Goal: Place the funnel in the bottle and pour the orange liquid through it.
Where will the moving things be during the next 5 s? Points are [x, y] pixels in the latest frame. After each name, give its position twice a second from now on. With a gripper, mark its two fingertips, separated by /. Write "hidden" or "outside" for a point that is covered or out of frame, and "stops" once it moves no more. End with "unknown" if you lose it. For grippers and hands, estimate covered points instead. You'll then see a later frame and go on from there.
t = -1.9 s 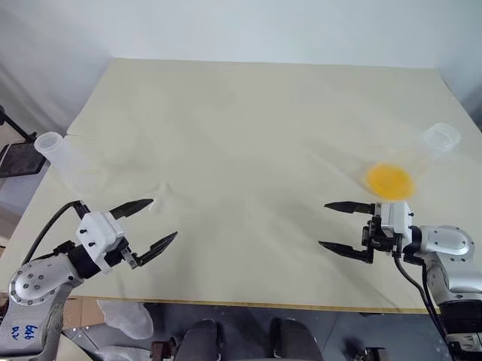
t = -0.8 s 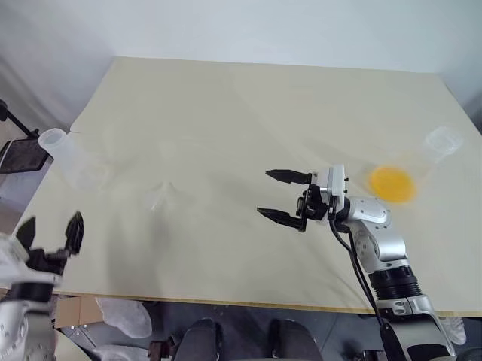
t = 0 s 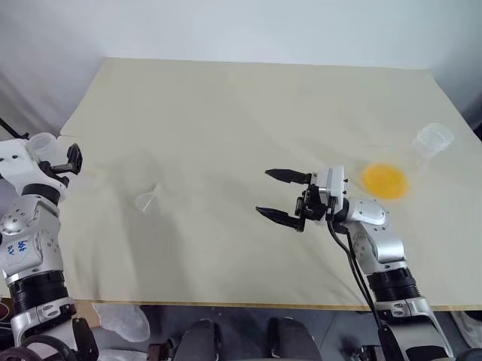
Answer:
small translucent plastic bottle: [66, 165] [67, 163] [180, 163] [258, 174] [267, 177] [264, 173] [258, 172] stops
clear plastic funnel: [150, 199] [156, 199] hidden hidden hidden hidden [161, 197] [164, 197] [165, 197] [163, 197] [161, 192]
large clear carafe: [408, 162] [408, 162] [410, 162] [412, 162] [418, 165] [416, 165] [408, 162] stops
left gripper: [35, 147]/[76, 144] [39, 141]/[67, 141] [174, 139]/[191, 151] [267, 149]/[277, 169] [276, 151]/[285, 176] [250, 136]/[263, 168] [195, 131]/[216, 165] [128, 187]/[160, 207] [114, 206]/[149, 219] [152, 193]/[179, 204] [157, 192]/[164, 195]
right gripper: [255, 208]/[264, 172] [256, 208]/[267, 172] [292, 208]/[309, 175] [317, 211]/[340, 180] [315, 214]/[341, 183] [309, 210]/[333, 178] [298, 211]/[317, 178] [277, 225]/[285, 186] [266, 231]/[268, 190] [267, 226]/[273, 186] [267, 224]/[275, 184]

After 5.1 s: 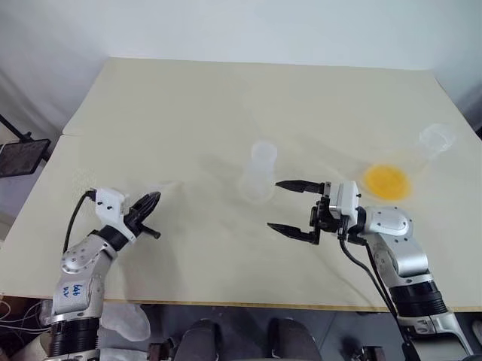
clear plastic funnel: [160, 191] [197, 163] [234, 136] [251, 129] [255, 135] [258, 141] stops
large clear carafe: [410, 162] [411, 162] [412, 162] [412, 161] [411, 160] [409, 159] [409, 160] [408, 160] [408, 159] [407, 158] [396, 151]
left gripper: [157, 192]/[160, 193] [195, 167]/[197, 169] [233, 142]/[234, 146] [240, 132]/[243, 141] [221, 132]/[229, 153] [202, 133]/[215, 165] [206, 169]/[223, 201] [210, 182]/[228, 213] stops
right gripper: [267, 223]/[275, 183] [291, 215]/[310, 181] [316, 206]/[345, 179] [325, 199]/[358, 176] [325, 192]/[357, 170] [325, 184]/[357, 163] [409, 208]/[451, 200] [425, 198]/[467, 195] [413, 163]/[455, 160] [401, 133]/[440, 130] [386, 126]/[425, 120]

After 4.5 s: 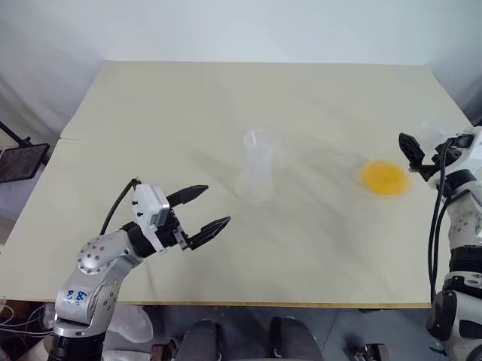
large clear carafe: [407, 158] [396, 151] [385, 144] [340, 125] [336, 94] [330, 88] [323, 84] [316, 80] [314, 82] [310, 85] [309, 85]
left gripper: [209, 187]/[230, 217] [208, 183]/[230, 214] [207, 179]/[230, 210] [210, 173]/[234, 202] [214, 168]/[239, 196] [214, 167]/[240, 194] [213, 166]/[240, 191] [212, 165]/[240, 189] stops
right gripper: [401, 133]/[440, 130] [386, 126]/[425, 120] [371, 118]/[410, 111] [314, 112]/[349, 89] [299, 105]/[309, 71] [290, 101]/[297, 69] [282, 98]/[286, 70] [274, 96]/[276, 71] [272, 99]/[273, 74] [269, 103]/[268, 79] [267, 105]/[267, 80]

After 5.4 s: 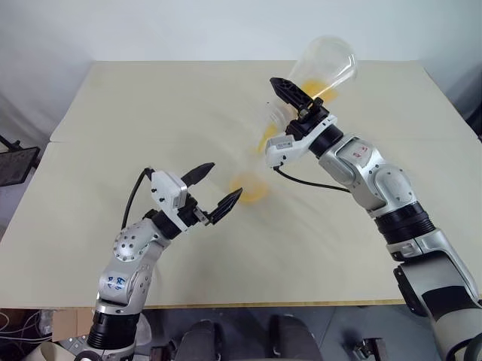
large clear carafe: [314, 81] [315, 79] [316, 77] [316, 72] [317, 70] [316, 69] [320, 70] [324, 70] [328, 71] [367, 115] [405, 168]
left gripper: [215, 163]/[242, 188] [215, 162]/[243, 187] [216, 159]/[244, 185] [217, 158]/[245, 184] [218, 157]/[246, 183] [219, 157]/[249, 182] [220, 156]/[249, 182] [220, 155]/[249, 181] [220, 155]/[249, 180] [219, 158]/[247, 183] [219, 161]/[246, 187]
right gripper: [270, 103]/[270, 79] [270, 102]/[271, 77] [268, 99]/[271, 74] [266, 96]/[271, 71] [266, 93]/[271, 68] [266, 94]/[270, 70] [272, 93]/[275, 67] [279, 92]/[283, 62] [286, 90]/[290, 58] [339, 111]/[361, 87] [389, 143]/[427, 137]

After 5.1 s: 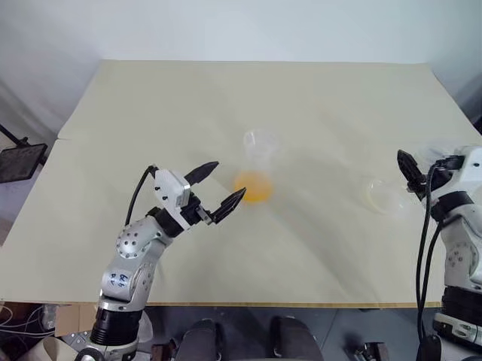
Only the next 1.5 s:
large clear carafe: [412, 179] [418, 180] [422, 181] [422, 183]
left gripper: [219, 162]/[246, 187] [221, 158]/[248, 185] [212, 165]/[236, 193] [196, 178]/[217, 208]
right gripper: [398, 150]/[440, 147] [422, 136]/[457, 140] [397, 154]/[425, 144] [336, 195]/[352, 161]

